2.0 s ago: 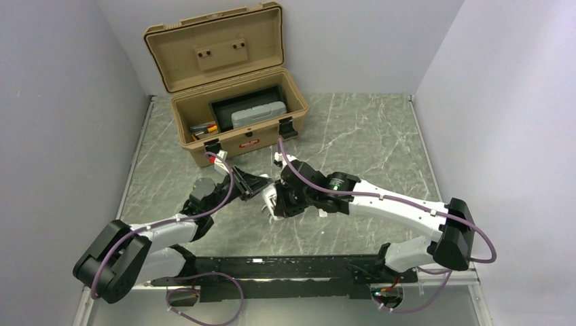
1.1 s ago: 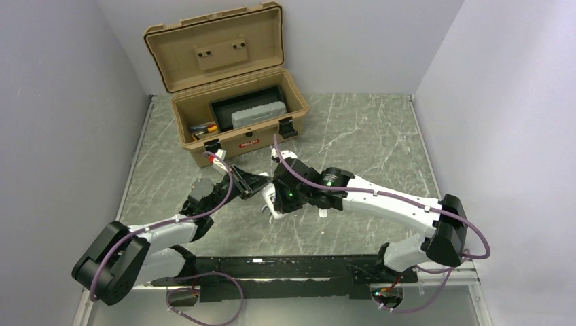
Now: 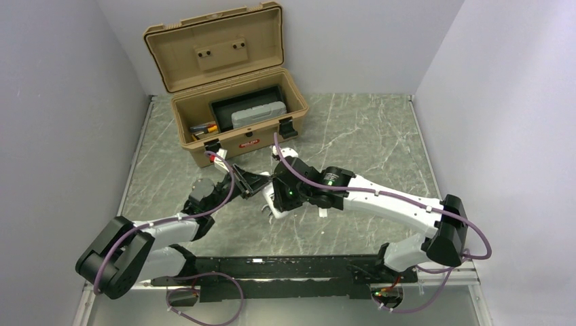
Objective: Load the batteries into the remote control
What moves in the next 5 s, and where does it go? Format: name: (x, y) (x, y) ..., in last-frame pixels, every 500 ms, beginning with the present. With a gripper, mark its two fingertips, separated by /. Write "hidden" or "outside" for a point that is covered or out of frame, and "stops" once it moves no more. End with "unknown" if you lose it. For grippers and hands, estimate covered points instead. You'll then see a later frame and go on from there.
robot's right gripper: (275, 204)/(280, 203) (280, 200)/(284, 198) (289, 211)/(292, 206) (282, 219)/(282, 218) (280, 228)/(280, 227) (280, 225)/(280, 224) (281, 220)/(281, 220) (279, 218)/(280, 218) (280, 216)/(280, 216) (279, 212)/(279, 212) (291, 192)/(291, 192)

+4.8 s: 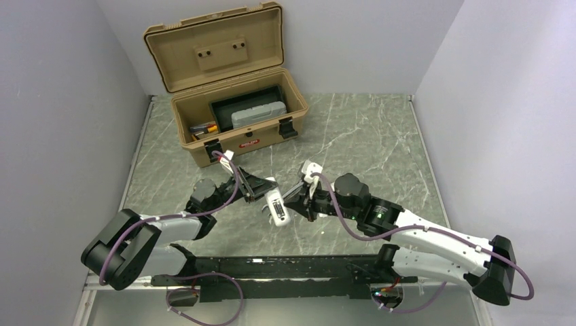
robot's right gripper: (284, 203)/(284, 202) (288, 202)/(295, 194) (284, 209)/(294, 197) (280, 210)/(289, 199) (278, 212)/(286, 201) (277, 210)/(283, 203) (277, 209)/(281, 205) (276, 210)/(280, 205) (274, 210)/(279, 203) (273, 210)/(280, 199) (288, 195)/(296, 182)

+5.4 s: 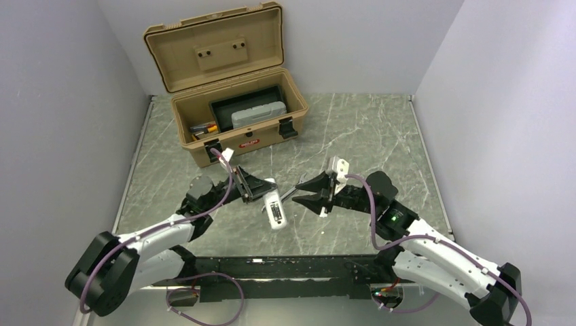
robot's right gripper: (292, 198)/(295, 187) (284, 214)/(283, 204) (278, 227)/(274, 214) (278, 231)/(274, 221) (278, 231)/(273, 221) (275, 226)/(271, 216) (274, 226)/(271, 217) (274, 225)/(272, 217) stops

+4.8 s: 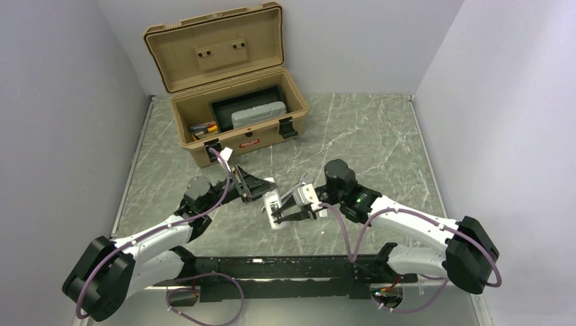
robot's right gripper: (274, 221)/(272, 215) (273, 220)/(271, 216) (270, 213)/(269, 209) (271, 213)/(269, 208) (277, 211)/(276, 196) (283, 194)/(291, 182) (282, 207)/(291, 201) (279, 212)/(284, 208) (277, 211)/(281, 209) stops

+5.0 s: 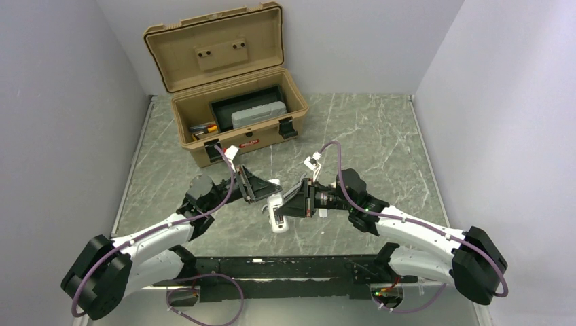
white remote control: (276, 206) (276, 206) (269, 207) (265, 208) (265, 209) (265, 209) (265, 208) (264, 208) (258, 205) stops
small white battery cover: (322, 210) (322, 210) (322, 210) (322, 210) (322, 210) (322, 210) (322, 210) (316, 213) (313, 220) (314, 224) hidden
robot's left gripper: (281, 187)/(282, 187) (281, 187)/(282, 186) (271, 189)/(272, 187) (268, 190)/(269, 189) (268, 191)/(270, 190) (269, 191)/(270, 190) (268, 191)/(269, 189) (266, 190)/(267, 188) (259, 188)/(260, 186) stops
robot's right gripper: (277, 211)/(278, 211) (276, 211)/(281, 205) (301, 188)/(314, 187) (320, 193)/(338, 195) (317, 204)/(332, 204) (317, 206)/(329, 206) (310, 200)/(326, 200) (299, 204)/(313, 203) (290, 219)/(302, 215) (295, 228)/(308, 225) (304, 235)/(318, 232)

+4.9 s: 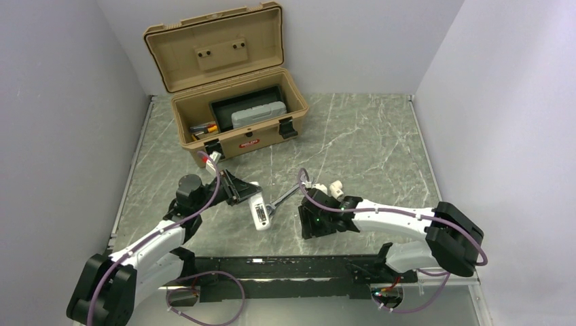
white remote control: (258, 206) (258, 206) (258, 206) (258, 206) (258, 206) (258, 206) (258, 206) (260, 205) (268, 204) (273, 202) (275, 203)
small white battery cover: hidden hidden hidden hidden hidden hidden hidden (318, 210) (289, 198) (281, 203) (280, 205)
robot's left gripper: (260, 189)/(261, 188) (260, 189)/(261, 188) (260, 189)/(261, 188) (260, 190)/(261, 188) (260, 190)/(261, 188) (260, 190)/(262, 188) (260, 189)/(262, 188) (261, 189)/(263, 188) (268, 187)/(269, 185) (272, 185)/(273, 183) (274, 185)/(276, 184)
robot's right gripper: (303, 235)/(317, 232) (310, 233)/(325, 231) (317, 224)/(332, 223) (319, 228)/(336, 226) (321, 227)/(333, 226) (322, 227)/(331, 225) (323, 227)/(330, 226) (318, 217)/(325, 216) (288, 203)/(294, 201) (283, 210)/(290, 208) (283, 214)/(289, 211)

